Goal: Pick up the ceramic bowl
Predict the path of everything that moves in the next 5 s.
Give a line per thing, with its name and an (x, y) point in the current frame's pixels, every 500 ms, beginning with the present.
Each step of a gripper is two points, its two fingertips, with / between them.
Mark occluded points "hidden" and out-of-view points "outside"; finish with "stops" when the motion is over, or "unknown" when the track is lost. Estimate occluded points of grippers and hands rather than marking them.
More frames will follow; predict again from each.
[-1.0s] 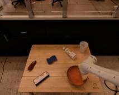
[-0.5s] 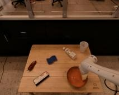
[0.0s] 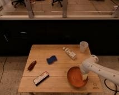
brown ceramic bowl: (78, 77) (78, 77) (78, 77) (79, 78) (79, 79) (79, 80) (80, 79) (82, 79) (84, 79) (84, 79) (84, 78)
robot's right gripper: (83, 78)/(79, 66) (83, 78)/(79, 66) (83, 78)/(79, 66) (83, 78)/(79, 66) (83, 78)/(79, 67) (83, 77)/(80, 67) (82, 76)/(80, 68) (82, 74)/(81, 70) (81, 71)/(81, 71) (81, 71)/(81, 71) (81, 69)/(81, 69)

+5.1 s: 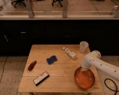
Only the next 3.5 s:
brown ceramic bowl: (85, 78) (84, 76) (84, 75) (83, 74) (82, 73) (82, 72) (83, 71) (83, 70)
robot's right gripper: (81, 69)/(81, 68) (80, 68)/(80, 67) (80, 66)/(80, 65) (80, 65)/(79, 63) (79, 63)/(79, 62) (80, 62)/(79, 61) (82, 62)/(81, 61) (80, 61)/(79, 60)

